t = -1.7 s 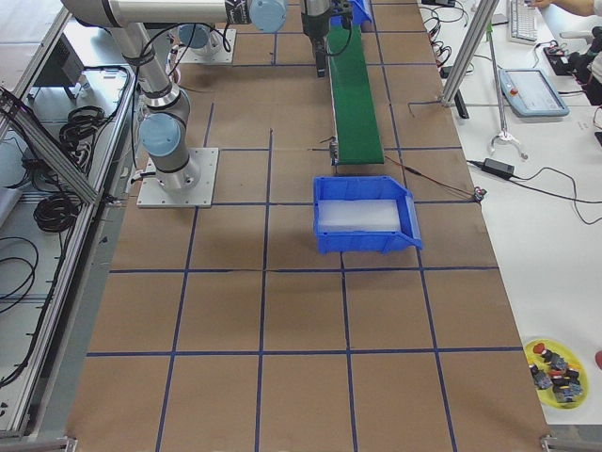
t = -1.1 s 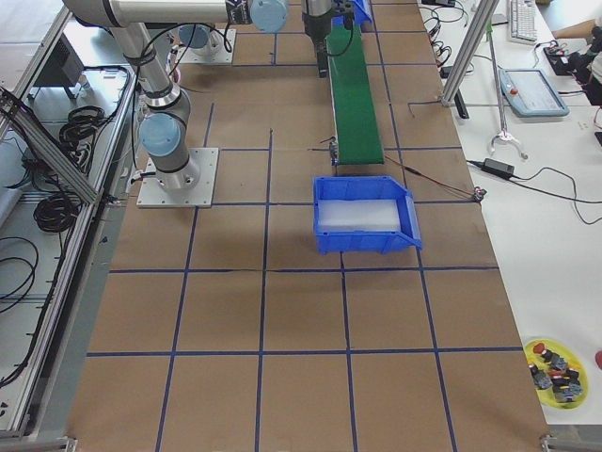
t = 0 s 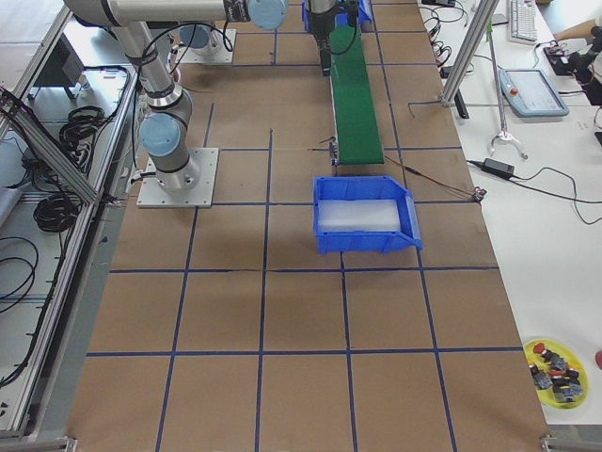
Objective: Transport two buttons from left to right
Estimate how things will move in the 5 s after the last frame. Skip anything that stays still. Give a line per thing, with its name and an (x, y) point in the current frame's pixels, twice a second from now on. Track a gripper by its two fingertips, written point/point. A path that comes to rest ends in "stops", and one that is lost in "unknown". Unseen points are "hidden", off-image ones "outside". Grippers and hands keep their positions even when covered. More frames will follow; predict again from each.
robot's left gripper: outside outside outside outside outside outside/(319, 3) (318, 4)/(319, 13) (318, 9)/(319, 18) (318, 12)/(319, 18) (321, 6)/(322, 11) outside

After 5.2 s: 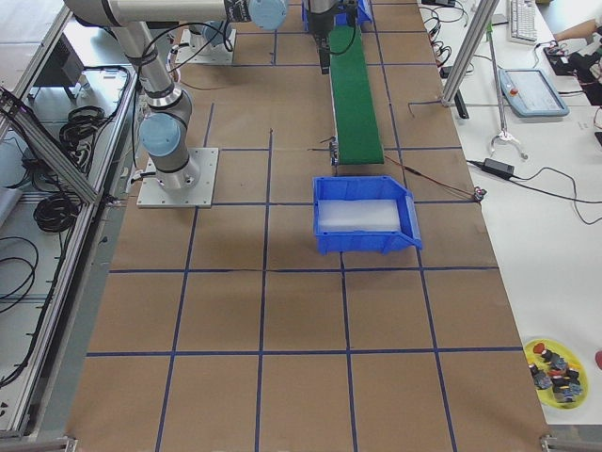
yellow-capped push button: hidden hidden hidden hidden (349, 36) (349, 39) (349, 42) (349, 45) (350, 49) (350, 52) (350, 55)
robot's left gripper: outside outside (346, 17)/(347, 22) (345, 34)/(346, 39) (348, 30)/(348, 39) (353, 8)/(354, 19) outside/(355, 1) outside outside outside (340, 0)/(341, 10)

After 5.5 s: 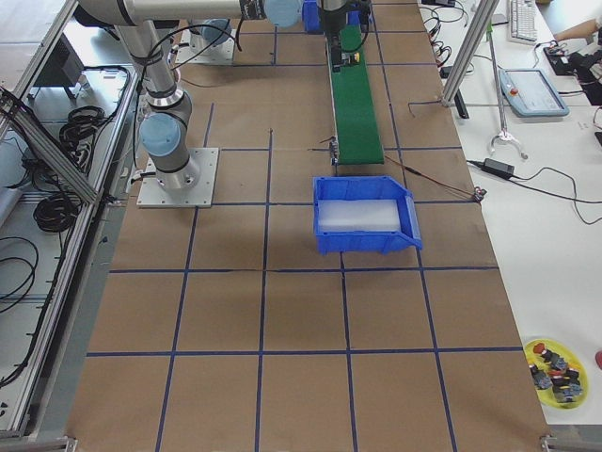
yellow-capped push button: (350, 58) (350, 62) (351, 66) (351, 69) (351, 73) (352, 77) (352, 81) (353, 85) (354, 89) (354, 92) (355, 95)
robot's left gripper: (338, 7)/(338, 16) (338, 9)/(338, 18) (340, 7)/(340, 11) outside outside outside outside/(343, 2) (341, 11)/(340, 15) (340, 26)/(339, 30) stops

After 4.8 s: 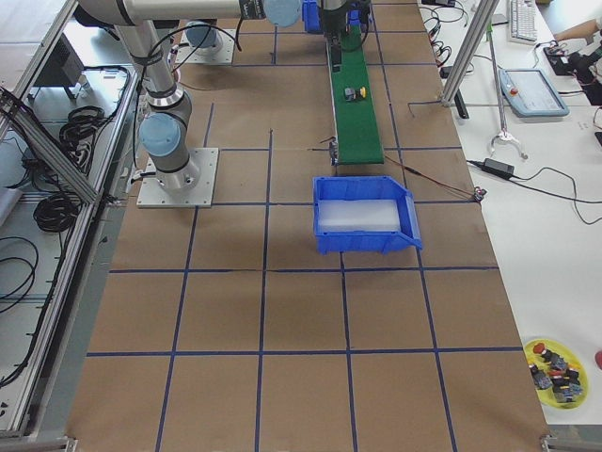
yellow-capped push button: (355, 94) (355, 98) (356, 101) (357, 105) (357, 110) (358, 114) (358, 118) (359, 123) (361, 125) (365, 126) (372, 130)
robot's left gripper: (339, 30)/(338, 35) (346, 12)/(343, 23) outside/(337, 2) outside stops
robot's right gripper: (334, 51)/(336, 71) (333, 51)/(336, 71) (333, 53)/(336, 73) (337, 67)/(340, 86) (356, 76)/(360, 95) (365, 86)/(368, 106) (365, 91)/(368, 109) (362, 102)/(365, 120) (359, 118)/(361, 137) (353, 126)/(353, 139) (362, 125)/(363, 133)

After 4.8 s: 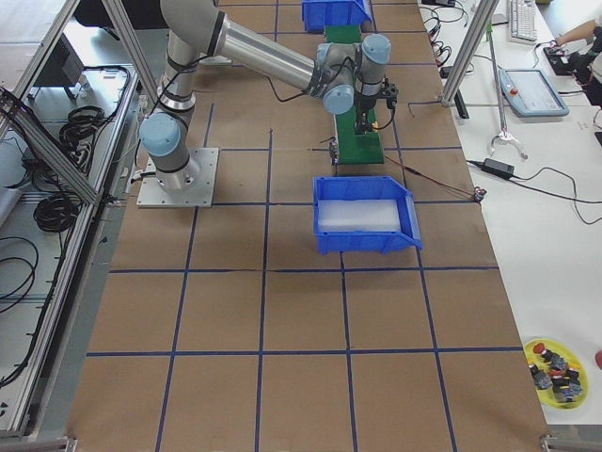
yellow-capped push button: (367, 127) (382, 135) (371, 174) (359, 195) (348, 207) (342, 214) stops
red-capped push button: hidden hidden (347, 67) (347, 69) (348, 73) (348, 76) (349, 79) (349, 83) (350, 86) (350, 89) (350, 93)
robot's right gripper: (357, 126)/(357, 134) (372, 129)/(373, 139) (366, 171)/(367, 183) (341, 197)/(342, 208) (335, 205)/(336, 217) (334, 210)/(334, 221) (338, 205)/(339, 227) (367, 188)/(368, 214) (388, 133)/(391, 158) (380, 86)/(385, 104) (373, 77)/(377, 94)

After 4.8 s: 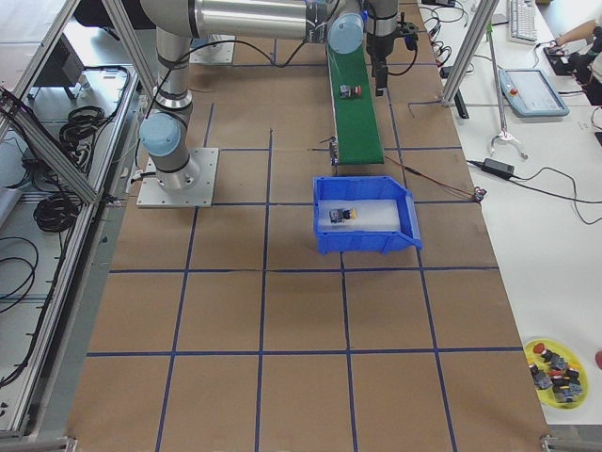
red-capped push button: (350, 91) (351, 95) (351, 98) (352, 100) (352, 104) (352, 107) (353, 110) (354, 115) (354, 118) (355, 122) (354, 129)
robot's right gripper: (376, 78)/(379, 96) (370, 77)/(373, 94) (370, 87)/(372, 104) (369, 93)/(371, 109) (366, 95)/(367, 113) (365, 100)/(366, 118) (365, 99)/(366, 118) (357, 105)/(358, 123) (353, 111)/(352, 129) (356, 115)/(356, 132) (355, 124)/(356, 137)

